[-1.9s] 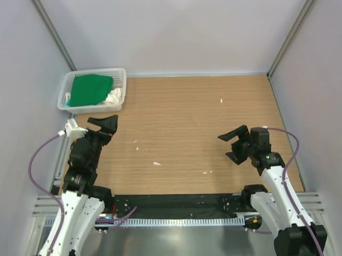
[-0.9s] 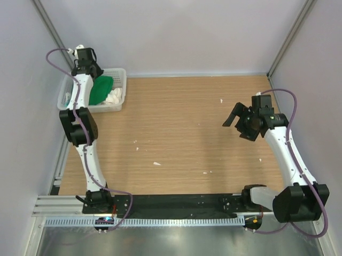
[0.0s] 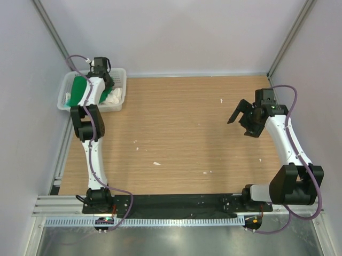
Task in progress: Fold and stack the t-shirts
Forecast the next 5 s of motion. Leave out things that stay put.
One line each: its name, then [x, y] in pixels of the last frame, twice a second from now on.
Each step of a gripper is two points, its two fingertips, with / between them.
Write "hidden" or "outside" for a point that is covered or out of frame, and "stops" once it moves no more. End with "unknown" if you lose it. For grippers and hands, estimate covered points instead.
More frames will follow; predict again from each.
green t-shirt: [90, 90] [90, 90] [90, 90] [103, 76] [135, 40] [147, 73] [142, 140] [150, 144] [151, 145] [155, 142] [161, 140]
robot's left gripper: [105, 89]/[109, 87] [105, 84]/[105, 84] [99, 80]/[114, 76] [106, 80]/[106, 80] [112, 46]/[112, 45] [111, 39]/[111, 39] [154, 130]/[154, 130] [141, 120]/[154, 119] [136, 151]/[150, 149] [142, 146]/[142, 146] [112, 126]/[112, 126]
robot's right gripper: [229, 123]/[244, 134] [228, 123]/[243, 134] [227, 124]/[242, 135] [227, 124]/[241, 136] [224, 123]/[238, 133] [205, 124]/[221, 130] [203, 131]/[218, 137] [177, 143]/[190, 145] [161, 160]/[172, 160] [169, 164]/[169, 164] [200, 145]/[200, 145]

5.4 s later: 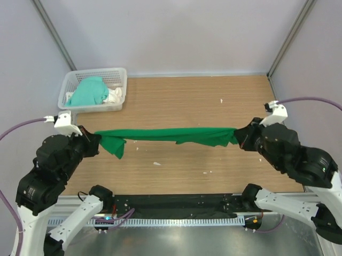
green t-shirt: [166, 137] [178, 142] [190, 146] [190, 146] [190, 146] [190, 140] [199, 113] [224, 96] [221, 124] [216, 132] [216, 132]
robot's left gripper: [99, 134]/[100, 134] [116, 129]/[130, 128] [139, 152]/[146, 152] [148, 156]/[153, 156] [148, 156]/[154, 156] [146, 153]/[153, 153] [140, 153]/[148, 153] [131, 151]/[143, 152] [147, 148]/[161, 150] [170, 164]/[178, 168] [174, 167]/[178, 170]
robot's right gripper: [234, 131]/[234, 131] [216, 116]/[230, 119] [219, 135]/[230, 139] [221, 137]/[231, 141] [221, 139]/[228, 142] [224, 119]/[224, 119] [219, 76]/[219, 76] [213, 96]/[213, 97] [185, 142]/[196, 146] [204, 156]/[213, 161] [191, 162]/[198, 166]

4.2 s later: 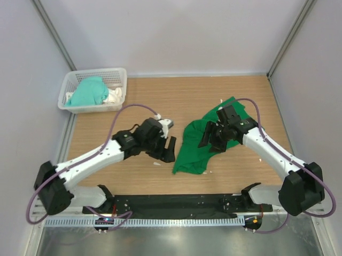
green t-shirt: [216, 132] [216, 132] [216, 132] [216, 132] [216, 132] [216, 132] [195, 121] [167, 106] [153, 111] [144, 136] [167, 123]
robot's left gripper: [162, 154]/[175, 159] [171, 166]/[179, 170] [174, 168]/[178, 170] [174, 168]/[178, 170] [174, 169]/[177, 171] [172, 167]/[172, 167] [155, 103]/[155, 103] [113, 66]/[113, 66] [16, 55]/[16, 55] [10, 64]/[10, 64] [68, 74]/[68, 74]
robot's right gripper: [199, 147]/[209, 151] [196, 162]/[206, 166] [189, 164]/[196, 168] [185, 165]/[190, 168] [184, 166]/[188, 168] [187, 168]/[187, 168] [204, 131]/[204, 131] [227, 90]/[227, 90] [254, 78]/[254, 78] [235, 84]/[235, 84] [283, 74]/[283, 74]

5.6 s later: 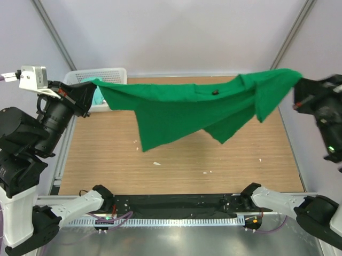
green t-shirt: [195, 106] [221, 119] [183, 130] [180, 132] stops
robot's left gripper: [98, 80]/[98, 80] [136, 123]/[136, 123] [136, 147]/[136, 147] [133, 149]/[133, 149] [140, 151]/[140, 151] [138, 149]/[138, 149] [129, 156]/[129, 156] [114, 158]/[132, 152] [123, 160]/[141, 157] [132, 157]/[147, 159] [142, 153]/[142, 153]
robot's right gripper: [293, 75]/[293, 75] [257, 45]/[257, 45] [180, 81]/[186, 81] [201, 114]/[214, 113] [212, 163]/[225, 167] [214, 160]/[219, 163] [215, 150]/[220, 153] [211, 160]/[224, 168] [211, 163]/[221, 168] [210, 162]/[219, 167] [213, 164]/[217, 166]

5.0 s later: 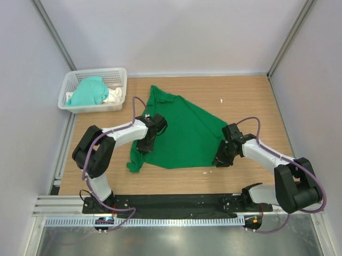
green t-shirt: [178, 134] [179, 135] [173, 135] [171, 134] [171, 134] [171, 134] [171, 134] [171, 134] [172, 134] [175, 134] [175, 134]
robot's left gripper: [142, 153]/[142, 153] [139, 142]/[139, 142] [126, 133]/[127, 133] [117, 135]/[132, 130] [119, 144]/[131, 138] [119, 144]/[132, 138] [119, 144]/[132, 139] [119, 144]/[132, 139] [117, 144]/[128, 139] [127, 147]/[141, 140] [134, 159]/[144, 154]
robot's right gripper: [213, 164]/[217, 166] [222, 157]/[222, 157] [211, 123]/[218, 127] [217, 136]/[221, 138] [220, 139]/[226, 144] [219, 139]/[225, 143] [220, 143]/[225, 147] [220, 143]/[223, 145] [229, 140]/[229, 140] [243, 139]/[243, 139] [239, 144]/[239, 144]

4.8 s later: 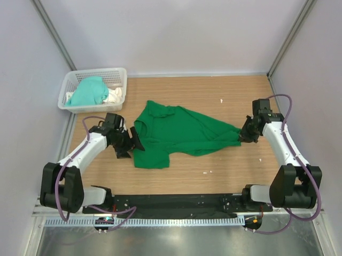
robot's left gripper: [132, 156]/[144, 149] [142, 157]/[143, 156] [166, 130]/[173, 127] [150, 136]/[154, 135] [148, 139]/[153, 138] [149, 141]/[155, 140] [151, 139]/[154, 138] [152, 138]/[154, 137] [152, 135]/[152, 135] [149, 136]/[149, 136] [135, 170]/[135, 170]

